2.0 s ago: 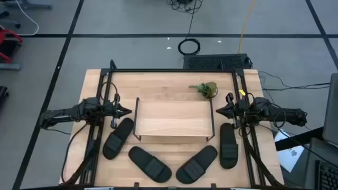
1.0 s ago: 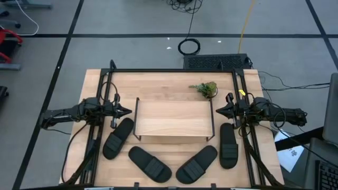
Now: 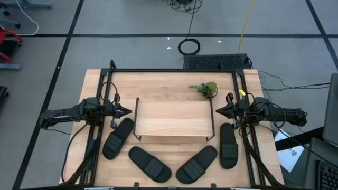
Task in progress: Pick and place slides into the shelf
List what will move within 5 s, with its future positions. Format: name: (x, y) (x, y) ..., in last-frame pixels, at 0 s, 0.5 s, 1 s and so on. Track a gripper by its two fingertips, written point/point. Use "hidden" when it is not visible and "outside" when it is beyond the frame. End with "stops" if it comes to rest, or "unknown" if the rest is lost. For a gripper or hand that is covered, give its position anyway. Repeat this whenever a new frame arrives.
robot's left gripper: (132, 111)/(132, 112) (132, 111)/(132, 112) (132, 111)/(132, 112) (131, 107)/(131, 108) (126, 100)/(126, 101) (127, 97)/(127, 98) stops
robot's right gripper: (216, 111)/(216, 111) (216, 111)/(216, 111) (216, 111)/(216, 111) (216, 110)/(216, 110) (219, 108)/(219, 108) (222, 99)/(223, 94) (224, 103)/(225, 97) (229, 116)/(230, 111) (230, 130)/(230, 125) (229, 137)/(229, 133) (229, 140)/(229, 135)

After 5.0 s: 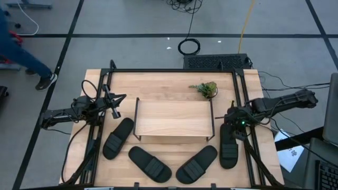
black slide sandal: (229, 146) (229, 146) (229, 146) (229, 146) (230, 144) (233, 137) (234, 125) (226, 118) (210, 114) (199, 110) (196, 111)
robot's right gripper: (229, 140)/(229, 135) (227, 146)/(227, 141) (228, 152)/(227, 147) (228, 155)/(228, 151) (229, 153)/(229, 153) (233, 147)/(233, 147) (237, 135)/(237, 135) (225, 130)/(225, 130) (209, 120)/(209, 120) (197, 115)/(197, 115) (194, 119)/(194, 119)

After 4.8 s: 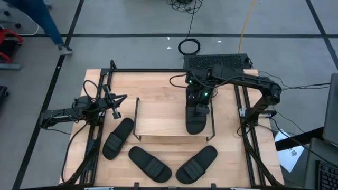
black slide sandal: (196, 109) (195, 114) (195, 118) stops
robot's left gripper: (127, 95)/(127, 96) (127, 95)/(127, 96) (127, 95)/(127, 96) (127, 95)/(128, 96) (127, 95)/(128, 96) (127, 95)/(128, 96) (127, 95)/(128, 96) (128, 95)/(128, 96) (128, 95)/(128, 96) (125, 95)/(125, 96) (117, 85)/(118, 86)
robot's right gripper: (194, 117)/(194, 117) (192, 122)/(192, 122) (195, 126)/(195, 125) (193, 126)/(193, 123) (193, 123)/(193, 116) (199, 115)/(199, 107) (214, 92)/(214, 92) (216, 96)/(216, 95) (214, 108)/(214, 108) (213, 120)/(213, 120) (213, 124)/(213, 124)

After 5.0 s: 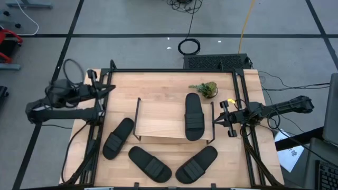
black slide sandal: (118, 139) (118, 139) (118, 139) (118, 139) (118, 139) (118, 139) (118, 139) (117, 140) (115, 143) (115, 146) (121, 138)
robot's left gripper: (117, 85)/(118, 86) (122, 106)/(121, 107) (116, 118)/(116, 119) (113, 131)/(113, 133) (123, 132)/(119, 140) (119, 134)/(116, 144) (120, 134)/(118, 144) (116, 141)/(114, 150) (116, 147)/(114, 151) (113, 157)/(112, 157) (117, 156)/(117, 156)
robot's right gripper: (213, 124)/(213, 124) (214, 124)/(214, 124) (213, 127)/(213, 127) (214, 129)/(214, 129) stops

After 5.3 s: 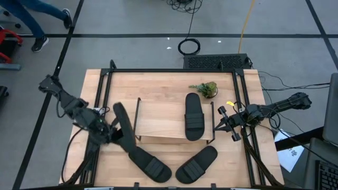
black slide sandal: (125, 129) (134, 110) (145, 107) (151, 110) (157, 112) (164, 113) (163, 116) (162, 118) (162, 121) stops
robot's left gripper: (124, 144)/(124, 144) (135, 123)/(135, 123) (143, 119)/(143, 119) (153, 117)/(153, 117) (160, 120)/(160, 120) (164, 122)/(164, 122) (164, 124)/(164, 124) (164, 125)/(164, 125) (164, 124)/(164, 125) (164, 128)/(164, 128) (166, 130)/(166, 130)
robot's right gripper: (214, 130)/(214, 130) (214, 130)/(214, 130) (214, 130)/(214, 130) (214, 130)/(214, 130) (214, 130)/(214, 130) (214, 130)/(214, 130) (214, 130)/(214, 130) (215, 127)/(215, 127) (210, 115)/(210, 115) stops

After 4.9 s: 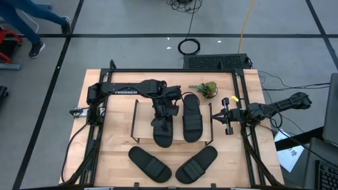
robot's left gripper: (166, 130)/(166, 130) (167, 127)/(167, 127) (167, 125)/(167, 127) (168, 122)/(165, 130) (168, 117)/(164, 128) (164, 107)/(159, 120) (148, 113)/(147, 114) (137, 115)/(137, 115) (132, 114)/(132, 114) stops
robot's right gripper: (210, 117)/(210, 117) (210, 117)/(210, 117) (211, 119)/(211, 119) (211, 119)/(211, 119) (211, 119)/(211, 119) (211, 119)/(211, 119) (212, 122)/(212, 122) (212, 122)/(212, 122) (212, 122)/(212, 122) (212, 121)/(212, 121) (216, 121)/(216, 121)

